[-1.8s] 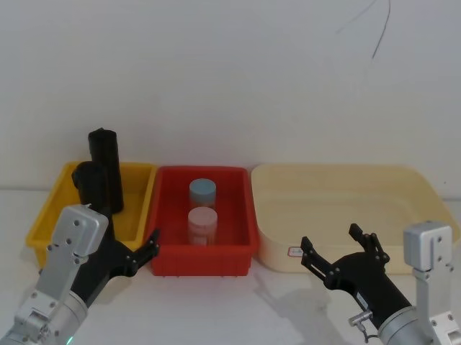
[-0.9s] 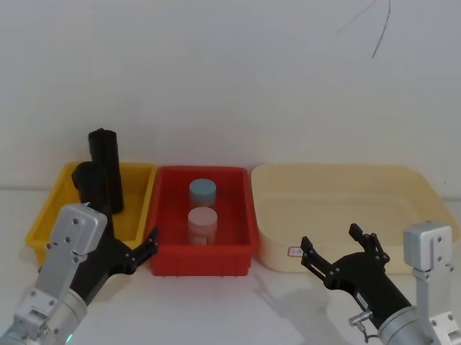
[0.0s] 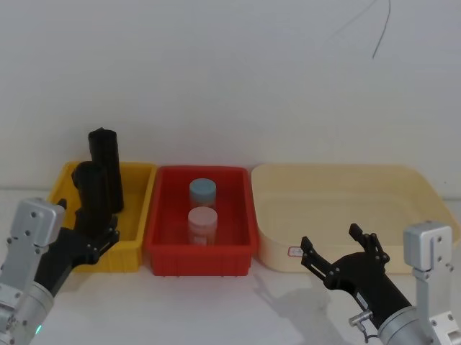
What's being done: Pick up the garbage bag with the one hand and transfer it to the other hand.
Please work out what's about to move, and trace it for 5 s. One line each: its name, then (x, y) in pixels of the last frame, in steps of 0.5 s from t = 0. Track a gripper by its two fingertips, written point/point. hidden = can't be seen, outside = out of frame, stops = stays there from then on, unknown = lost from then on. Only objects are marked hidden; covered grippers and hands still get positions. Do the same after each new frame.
black garbage bag roll: (94, 203) (94, 203) (94, 203) (94, 203) (94, 203) (94, 203) (94, 203) (94, 201) (98, 191) (122, 157) (164, 131)
robot's left gripper: (65, 201)/(114, 219) (69, 198)/(117, 214) (60, 191)/(107, 205) (49, 186)/(97, 198) (55, 182)/(100, 194) (60, 177)/(104, 189) (69, 174)/(112, 186) (75, 171)/(106, 179) (87, 158)/(110, 165) (111, 116)/(131, 126) (156, 92)/(176, 105)

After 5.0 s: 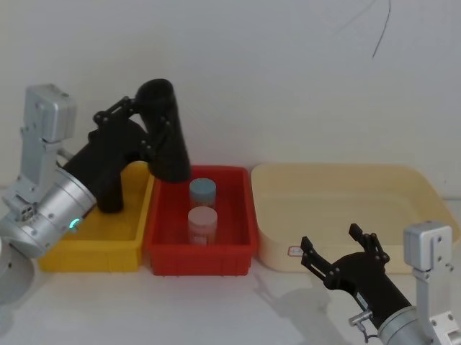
black garbage bag roll: (164, 131) (208, 152) (243, 169) (244, 172) (246, 175) (246, 176) (246, 176) (246, 176) (246, 176) (244, 177) (241, 177)
robot's left gripper: (156, 92)/(176, 105) (214, 115)/(232, 128) (236, 130)/(252, 142) (238, 134)/(255, 146) stops
robot's right gripper: (303, 242)/(349, 228) (303, 242)/(349, 228) (303, 242)/(349, 228) (302, 242)/(348, 228) (274, 242)/(319, 217) (238, 245)/(281, 212) (236, 235)/(278, 203) (234, 226)/(275, 194) (229, 217)/(270, 186) (225, 208)/(257, 186) (225, 203)/(246, 189)

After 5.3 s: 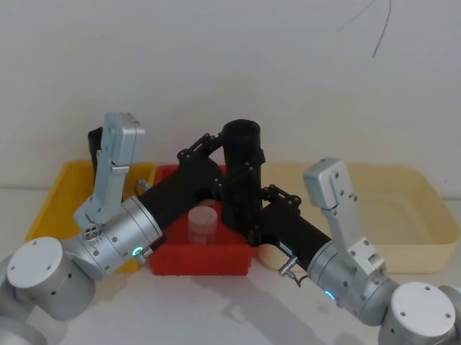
black garbage bag roll: (241, 175) (270, 162) (324, 153) (350, 177) (369, 209) stops
robot's left gripper: (233, 131)/(262, 152) (228, 129)/(265, 156) (228, 129)/(265, 156) (228, 129)/(265, 156) (228, 129)/(265, 156) (225, 127)/(262, 154) (184, 116)/(225, 140) (117, 106)/(162, 125) (77, 102)/(125, 119) (64, 101)/(113, 118) (61, 101)/(110, 117)
robot's right gripper: (227, 201)/(248, 187) (256, 185)/(277, 173) (310, 171)/(332, 163) (352, 172)/(373, 168) (360, 176)/(393, 170) (346, 173)/(388, 165) (316, 164)/(358, 152) (279, 158)/(321, 143) (238, 171)/(278, 152) (201, 202)/(238, 179) (181, 224)/(215, 199)

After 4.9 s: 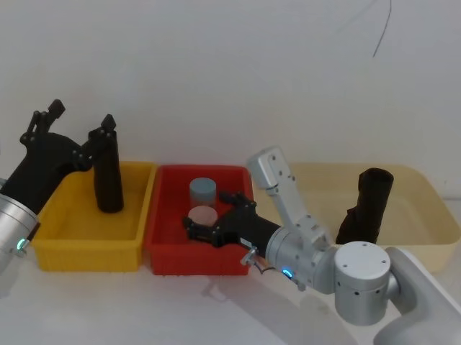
small jar with pink lid: (202, 227) (202, 227) (203, 226) (204, 224) (205, 221) (212, 207) (228, 175) (247, 151) (279, 163) (286, 181) (293, 198)
robot's right gripper: (182, 222)/(217, 196) (180, 228)/(213, 202) (184, 225)/(216, 203) (185, 227)/(217, 206) (189, 222)/(213, 207) (191, 206)/(213, 193) (196, 163)/(220, 152) (236, 137)/(262, 126) (270, 159)/(296, 149) (283, 188)/(310, 177) (286, 197)/(323, 183)

